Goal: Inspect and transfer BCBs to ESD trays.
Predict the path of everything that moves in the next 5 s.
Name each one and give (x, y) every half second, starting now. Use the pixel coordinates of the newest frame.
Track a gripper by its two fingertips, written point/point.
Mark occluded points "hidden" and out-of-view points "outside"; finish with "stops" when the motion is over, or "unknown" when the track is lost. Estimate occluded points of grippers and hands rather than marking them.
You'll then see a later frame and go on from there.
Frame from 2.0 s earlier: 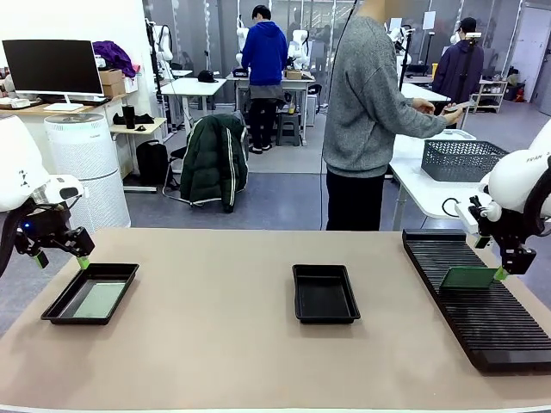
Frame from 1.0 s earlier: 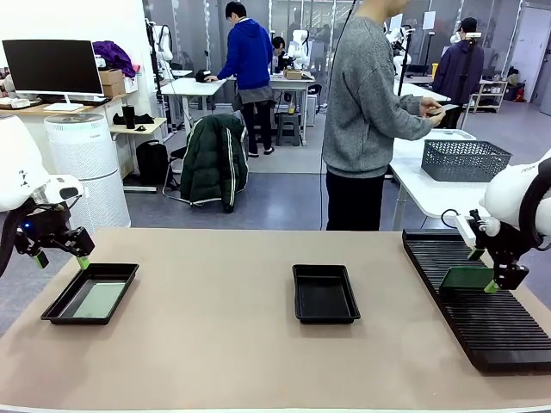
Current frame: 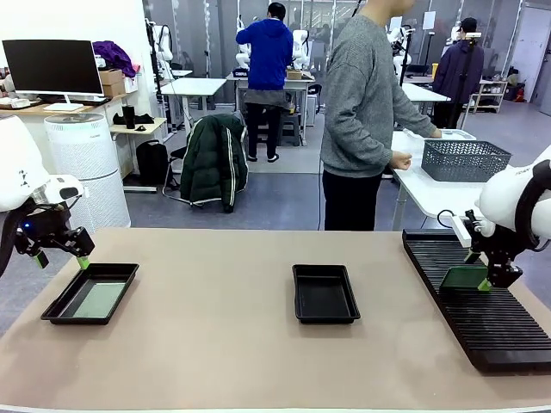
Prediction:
green circuit board: (468, 279) (468, 279) (468, 279) (468, 279) (468, 279) (468, 279) (468, 279) (468, 279) (469, 276) (469, 272) (477, 250)
robot's right gripper: (470, 264)/(482, 288) (470, 266)/(480, 286) (470, 266)/(478, 282) (472, 268)/(478, 281) (474, 271)/(478, 279) (475, 274)/(477, 278) (476, 275)/(476, 276) (476, 275)/(477, 275) (476, 275)/(476, 275) (476, 274)/(476, 275) (482, 247)/(482, 248)

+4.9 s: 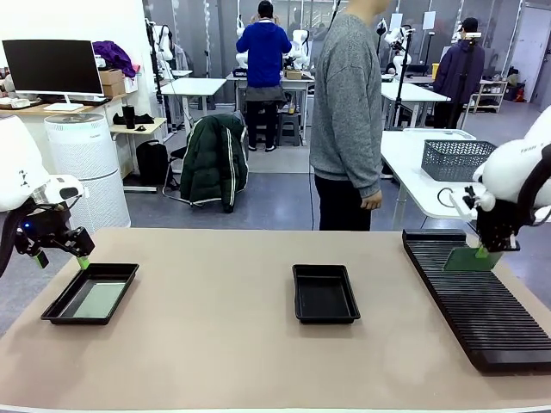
green circuit board: (473, 260) (495, 210) (516, 163) (532, 132) (539, 118) (539, 119) (539, 119) (509, 148) (479, 177) (448, 203) (409, 225)
robot's right gripper: (479, 256)/(480, 256) (501, 204)/(501, 205) (522, 155)/(522, 156) (538, 123)/(539, 123) (545, 112)/(545, 112) (544, 112)/(545, 113) (544, 112)/(545, 113) (532, 123)/(533, 123) (495, 166)/(495, 167) (448, 201)/(448, 201) (408, 224)/(407, 223)

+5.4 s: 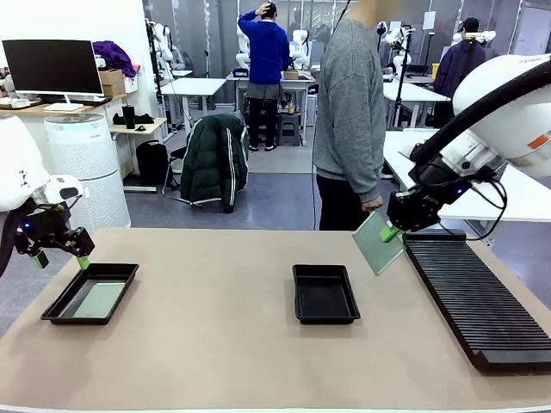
green circuit board: (379, 243) (359, 255) (340, 267) (334, 274) (327, 281) (322, 288) (322, 291) (321, 292) stops
robot's right gripper: (383, 239)/(383, 239) (364, 251)/(364, 251) (346, 264)/(345, 263) (334, 277)/(333, 276) (327, 282)/(327, 282) (327, 287)/(326, 287) (325, 291)/(324, 291) (324, 291)/(324, 290) (327, 293)/(322, 287) (333, 293)/(321, 280) (337, 294)/(314, 275)

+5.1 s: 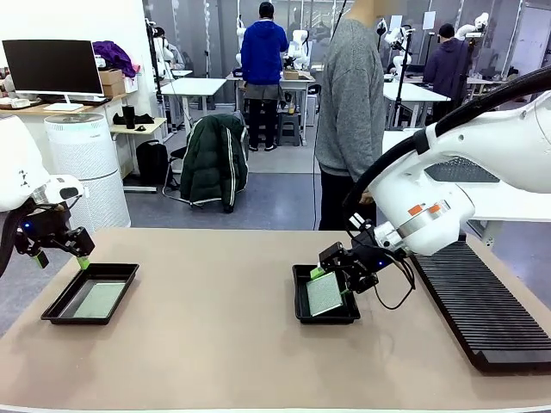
robot's left gripper: (83, 268)/(47, 266) (83, 268)/(47, 266) (83, 268)/(47, 266) (83, 268)/(47, 266) (83, 268)/(47, 266) (83, 268)/(47, 266) (83, 268)/(47, 266) (86, 265)/(50, 263) (112, 247)/(72, 248) (167, 235)/(124, 236) (222, 233)/(179, 233)
robot's right gripper: (336, 293)/(312, 274) (335, 285)/(307, 270) (339, 279)/(307, 269) (339, 274)/(306, 265) (339, 275)/(306, 265) (339, 275)/(306, 265) (339, 275)/(306, 265) (340, 272)/(307, 261) (373, 257)/(341, 239) (405, 255)/(375, 236) (421, 260)/(393, 240)

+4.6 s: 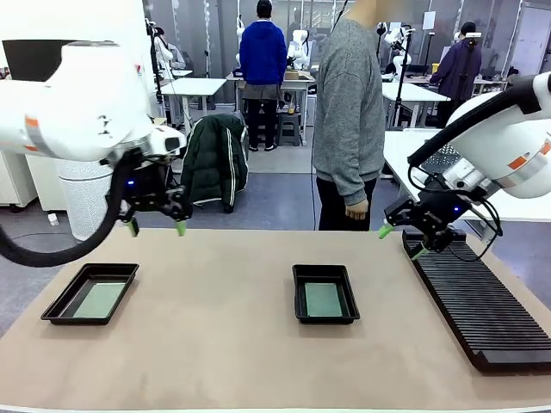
robot's left gripper: (177, 233)/(135, 233) (231, 235)/(188, 235) (265, 245)/(222, 244) (291, 253)/(249, 252) (310, 262)/(269, 261) (317, 269)/(277, 268) (318, 276)/(280, 276) (317, 280)/(281, 280) (313, 287)/(278, 287) stops
robot's right gripper: (409, 256)/(379, 236) (423, 262)/(396, 242) (431, 266)/(406, 246) stops

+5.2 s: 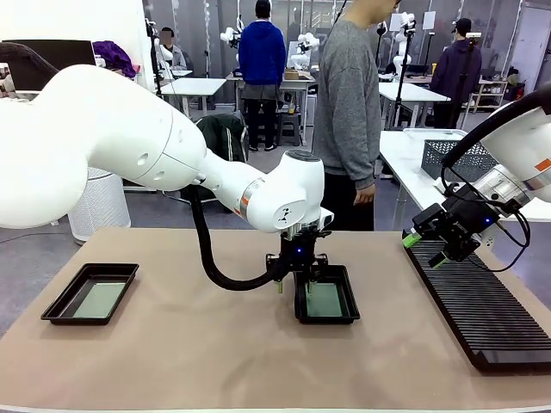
green circuit board: (323, 300) (323, 300) (323, 300) (325, 301) (325, 302) (325, 302) (304, 300) (283, 299) (260, 298) (232, 298) (204, 298)
black plastic tray: (325, 294) (325, 294) (325, 294) (326, 295) (327, 296) (327, 296) (304, 295) (281, 294) (257, 292) (227, 292) (198, 291)
robot's left gripper: (300, 291)/(292, 291) (302, 290)/(292, 290) (300, 289)/(299, 289) (301, 290)/(300, 290) (301, 290)/(300, 290) (301, 290)/(300, 290) (295, 286)/(294, 286) (266, 283)/(265, 283) (235, 281)/(234, 281) (203, 283)/(202, 283) (174, 281)/(173, 281)

